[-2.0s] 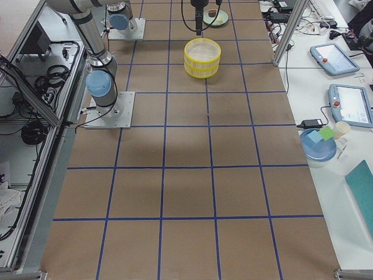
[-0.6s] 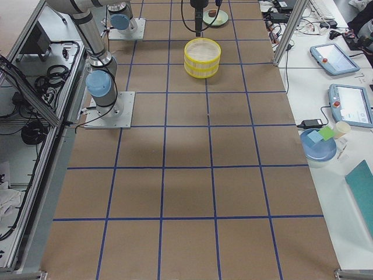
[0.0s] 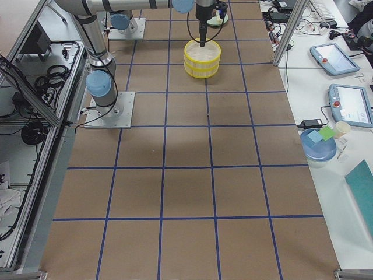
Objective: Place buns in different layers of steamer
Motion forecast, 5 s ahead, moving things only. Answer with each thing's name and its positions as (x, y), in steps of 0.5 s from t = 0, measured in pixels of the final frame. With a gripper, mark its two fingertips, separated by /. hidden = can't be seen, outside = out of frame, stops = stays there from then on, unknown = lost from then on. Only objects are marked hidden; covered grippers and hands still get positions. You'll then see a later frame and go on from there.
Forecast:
yellow upper steamer layer: (202, 54) (202, 54) (202, 54) (202, 54) (202, 53) (202, 53) (201, 47) (196, 40) (193, 35) stops
robot's left gripper: outside outside outside outside/(210, 7) (216, 6)/(211, 12) (221, 13)/(214, 17) (222, 15)/(214, 19) (221, 16)/(214, 20) (220, 18)/(217, 19) (220, 14)/(220, 14) (223, 10)/(222, 11)
robot's right gripper: (203, 36)/(202, 47) (205, 51)/(206, 61) (204, 57)/(204, 66) (203, 62)/(203, 68) (203, 65)/(203, 67) (203, 65)/(203, 66) (202, 58)/(202, 59) (196, 52)/(196, 53) (191, 45)/(191, 46) stops

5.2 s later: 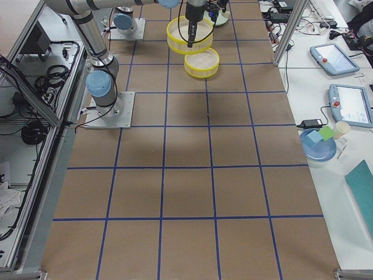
yellow upper steamer layer: (189, 35) (189, 35) (189, 36) (189, 36) (189, 36) (189, 36) (191, 36) (195, 39) (204, 43) (206, 47) (205, 50)
white bun: (224, 14) (224, 25) hidden hidden hidden hidden (213, 58) hidden hidden hidden hidden
robot's left gripper: (224, 13)/(223, 13) (223, 24)/(223, 25) (218, 36)/(218, 37) (210, 46)/(210, 47) (210, 46)/(207, 48) (213, 38)/(207, 45) (214, 33)/(209, 40) (217, 17)/(215, 24) (215, 4)/(215, 11) (212, 1)/(213, 9) (210, 2)/(213, 9)
robot's right gripper: (190, 46)/(190, 47) (189, 47)/(189, 48) (189, 47)/(189, 48) (189, 47)/(189, 48) (189, 47)/(189, 48) (189, 47)/(189, 48) (189, 47)/(189, 48) (196, 51)/(196, 52) (206, 54)/(206, 55) (207, 57)/(207, 58) (206, 61)/(206, 62)

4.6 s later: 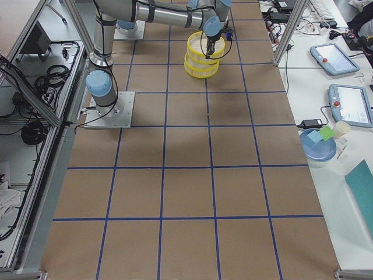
brown bun: hidden hidden hidden hidden hidden hidden (212, 13) (218, 9) (217, 14) (213, 24) (209, 35)
robot's left gripper: (211, 2)/(213, 9) (209, 1)/(213, 8) (208, 3)/(212, 9) (208, 7)/(213, 14) (209, 10)/(212, 15) (210, 11)/(213, 16) (212, 14)/(212, 14) (216, 9)/(217, 10) (221, 8)/(221, 9) (218, 19)/(218, 19) (208, 35)/(208, 35)
robot's right gripper: (207, 58)/(207, 59) (206, 62)/(206, 63) (206, 64)/(206, 64) (205, 65)/(205, 65) (203, 65)/(204, 66) (204, 58)/(205, 64) (199, 39)/(200, 48) (192, 26)/(193, 36) (198, 25)/(197, 36) (201, 24)/(201, 35) (201, 25)/(201, 36)

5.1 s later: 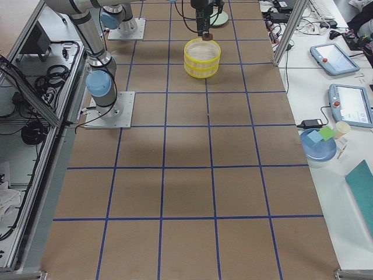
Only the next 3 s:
brown bun: (207, 37) (203, 40) (199, 42) stops
robot's left gripper: (207, 36)/(207, 37) (206, 36)/(205, 41) (207, 30)/(205, 37) (213, 9)/(213, 16) outside outside outside

